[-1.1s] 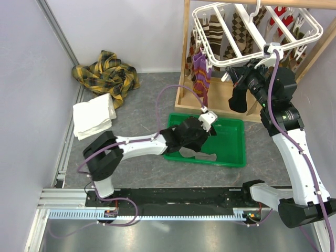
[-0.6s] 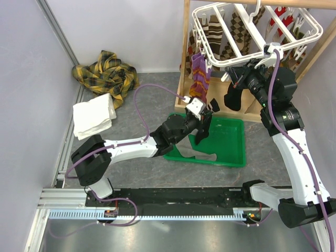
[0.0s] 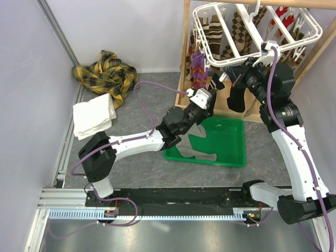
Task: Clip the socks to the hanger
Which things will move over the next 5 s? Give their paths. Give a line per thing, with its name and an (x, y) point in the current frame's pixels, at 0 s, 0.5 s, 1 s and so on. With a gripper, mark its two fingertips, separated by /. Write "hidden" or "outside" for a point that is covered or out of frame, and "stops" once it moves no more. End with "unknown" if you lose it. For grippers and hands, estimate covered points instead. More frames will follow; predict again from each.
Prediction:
black sock with striped cuff: (211, 100) (212, 97) (213, 95) (214, 94) (214, 94) (215, 94) (213, 92) (211, 90) (210, 84) (207, 83) (206, 84)
white clip hanger: (255, 34) (254, 34) (253, 33) (254, 33) (253, 33) (250, 31) stops
robot's left gripper: (216, 89)/(216, 89) (217, 86)/(217, 86) (218, 84)/(218, 84) (218, 83)/(218, 83) (219, 80)/(219, 80) (217, 78)/(222, 81) (193, 79)/(212, 92) (136, 106)/(156, 114) (107, 124)/(127, 127) (105, 124)/(125, 126) (109, 123)/(129, 127)
robot's right gripper: (227, 68)/(227, 68) (226, 68)/(226, 68) (224, 67)/(224, 67) (223, 68)/(223, 68) (222, 67)/(225, 67) (217, 70)/(230, 71) (230, 74)/(249, 73) (258, 102)/(281, 105) (262, 119)/(284, 125) (260, 122)/(281, 128) (259, 122)/(280, 127)

